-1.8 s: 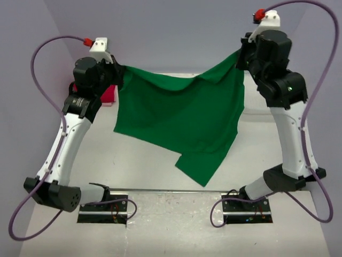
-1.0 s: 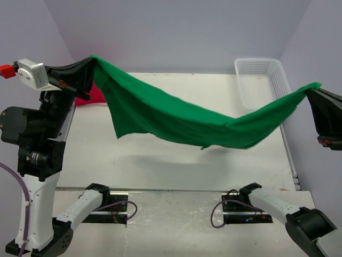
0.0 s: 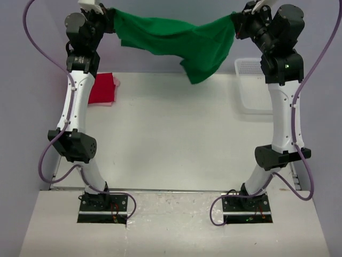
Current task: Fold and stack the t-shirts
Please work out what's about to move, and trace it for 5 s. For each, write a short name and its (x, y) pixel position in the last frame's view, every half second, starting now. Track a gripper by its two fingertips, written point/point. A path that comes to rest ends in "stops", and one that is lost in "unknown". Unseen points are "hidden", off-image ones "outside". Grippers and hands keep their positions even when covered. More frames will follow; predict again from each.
green t-shirt: (182, 40) (182, 95) (182, 134) (182, 134) (184, 115) (154, 98) (166, 99) (168, 43) (176, 91) (176, 136) (176, 138)
robot's left gripper: (115, 10)/(115, 10) (132, 117)/(132, 117) (129, 131)/(129, 131) (125, 138)/(125, 138) (117, 91)/(117, 91) (85, 55)/(85, 55) (115, 29)/(115, 29) (91, 5)/(91, 5) (121, 117)/(121, 117) (123, 144)/(123, 144) (119, 143)/(119, 143)
robot's right gripper: (232, 15)/(232, 15) (212, 129)/(212, 129) (220, 140)/(220, 140) (225, 146)/(225, 146) (220, 77)/(220, 77) (239, 57)/(239, 57) (216, 15)/(216, 15) (240, 1)/(240, 1) (216, 128)/(216, 128) (220, 138)/(220, 138) (223, 142)/(223, 142)

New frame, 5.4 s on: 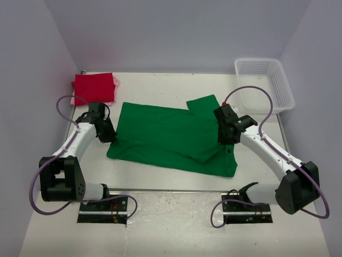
robot's left gripper: (115, 140)/(115, 140) (115, 143)/(115, 143) (115, 145)/(115, 145) (115, 140)/(115, 140) (106, 133)/(112, 130) (122, 138)/(122, 138) (124, 136)/(124, 136) stops
robot's right gripper: (224, 143)/(224, 143) (224, 140)/(224, 140) (224, 139)/(224, 139) (224, 138)/(224, 138) (224, 137)/(224, 137) (222, 133)/(222, 133) (218, 130)/(225, 131) (202, 138)/(207, 138) (199, 146)/(204, 146) (200, 148)/(200, 148) (197, 151)/(201, 151)

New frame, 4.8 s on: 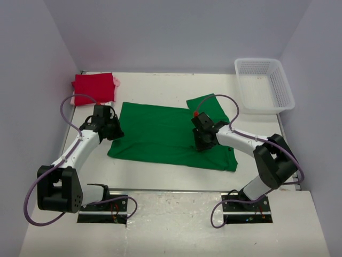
robot's left gripper: (124, 135)/(124, 135) (124, 135)/(124, 135) (124, 134)/(124, 134) (124, 135)/(124, 135) (124, 135)/(124, 135) (126, 136)/(126, 136) (124, 143)/(124, 143) (115, 136)/(115, 136) (112, 137)/(114, 136) (116, 140)/(118, 140) (117, 141)/(117, 141)
robot's right gripper: (197, 149)/(201, 149) (197, 153)/(203, 152) (199, 153)/(201, 152) (200, 151)/(200, 151) (191, 127)/(197, 126) (197, 115)/(208, 114) (202, 143)/(202, 143) (196, 149)/(196, 149) (195, 148)/(195, 148) (196, 149)/(196, 149) (197, 151)/(197, 151)

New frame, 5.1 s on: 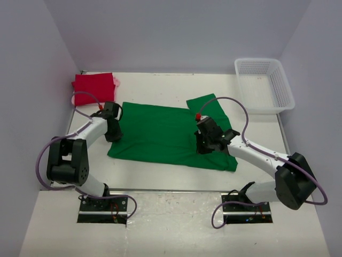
robot's left gripper: (117, 141)/(117, 141) (116, 132)/(116, 132) (114, 136)/(118, 134) (115, 140)/(118, 139) (117, 141)/(117, 141) (115, 136)/(115, 136) (115, 131)/(115, 131) (118, 136)/(118, 136) (105, 124)/(111, 122) (135, 137)/(135, 137) (135, 141)/(135, 141)

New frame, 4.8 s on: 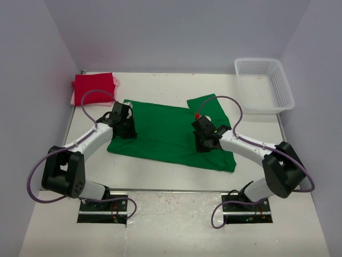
green t-shirt: (175, 133) (175, 134) (174, 134) (170, 141) (165, 149) (164, 155) (163, 158) stops
robot's left gripper: (136, 137)/(136, 137) (134, 145)/(134, 145) (134, 149)/(134, 149) (128, 160)/(128, 160) (119, 171)/(119, 171) (116, 176)/(116, 176) (117, 144)/(117, 144) (138, 131)/(138, 131) (168, 106)/(174, 106) (182, 111)/(187, 111) (192, 116)/(197, 117)
robot's right gripper: (199, 151)/(199, 151) (197, 153)/(197, 153) (195, 154)/(195, 154) (192, 160)/(192, 160) (187, 170)/(187, 170) (187, 179)/(187, 179) (183, 158)/(185, 158) (215, 109)/(225, 110) (203, 113)/(214, 113) (204, 117)/(216, 118) (205, 114)/(218, 116)

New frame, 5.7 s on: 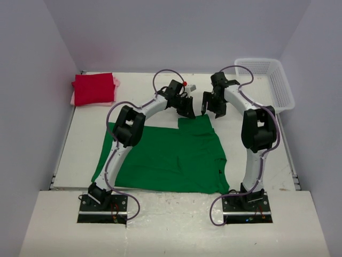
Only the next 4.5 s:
robot's left gripper: (194, 119)/(195, 119) (194, 121)/(194, 121) (193, 121)/(193, 121) (195, 114)/(195, 114) (196, 114)/(196, 114) (185, 116)/(185, 116) (188, 127)/(188, 127) (186, 138)/(186, 138) (183, 148)/(184, 148) (170, 134)/(179, 135)
robot's right gripper: (203, 115)/(215, 118) (204, 115)/(214, 118) (201, 117)/(209, 119) (200, 118)/(209, 120) (200, 116)/(208, 118) (205, 107)/(214, 109) (204, 114)/(213, 117) (200, 118)/(209, 120) (192, 125)/(200, 125) (183, 133)/(191, 133)

